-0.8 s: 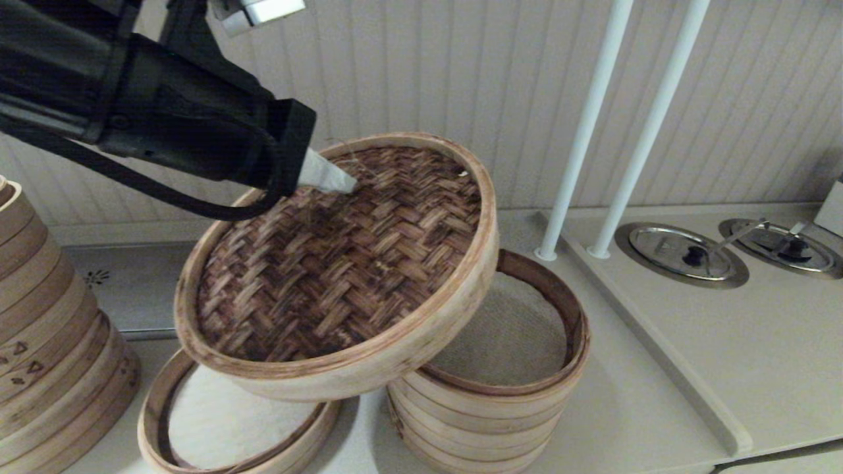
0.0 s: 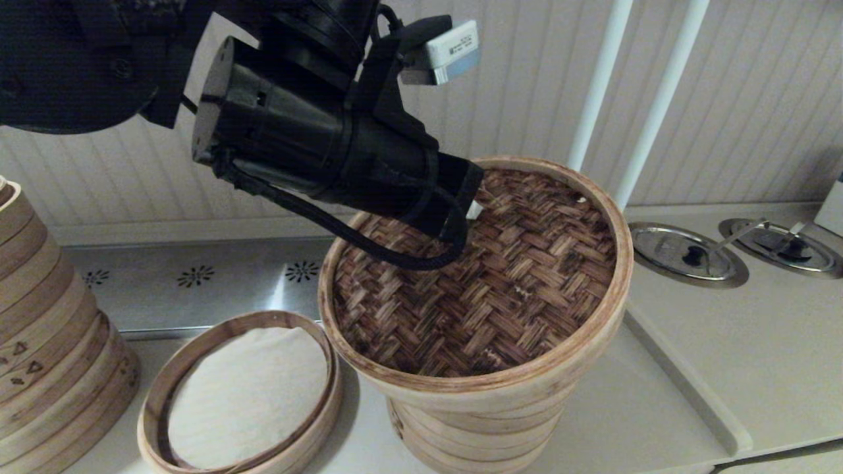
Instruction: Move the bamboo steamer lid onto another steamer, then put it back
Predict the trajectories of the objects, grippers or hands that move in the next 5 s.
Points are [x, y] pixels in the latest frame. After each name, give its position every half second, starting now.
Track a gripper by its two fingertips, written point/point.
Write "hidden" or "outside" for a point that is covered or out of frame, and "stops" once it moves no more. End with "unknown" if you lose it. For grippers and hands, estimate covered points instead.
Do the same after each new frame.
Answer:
woven bamboo steamer lid: [476, 283] [484, 299] [485, 298] [485, 301] [486, 305] [487, 309] stops
robot's left gripper: [473, 204]/[475, 205] [487, 233]/[489, 234] [491, 238]/[493, 239] [493, 239]/[494, 240] [497, 244]/[498, 245] [500, 252]/[501, 253] [511, 260]/[512, 261] [508, 259]/[510, 260] [488, 239]/[527, 266] [441, 184]/[507, 214] [284, 223]/[285, 224]

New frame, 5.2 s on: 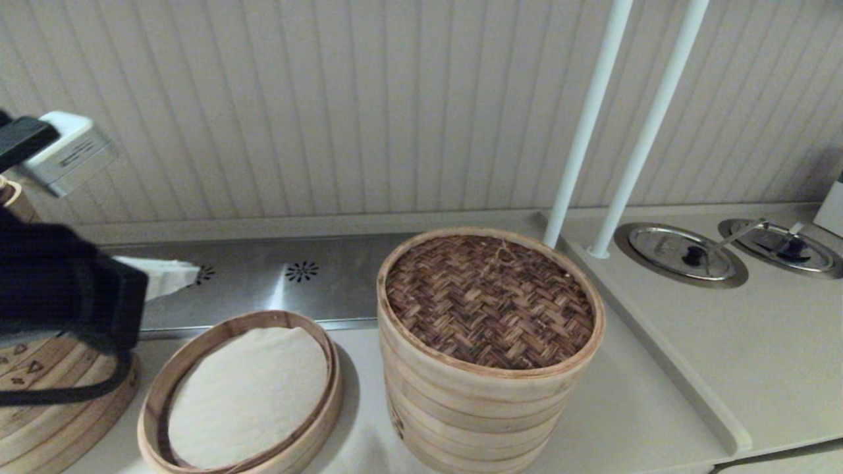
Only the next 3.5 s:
robot's left gripper: [192, 266]/[193, 267] [35, 421]/[36, 421] outside outside outside stops

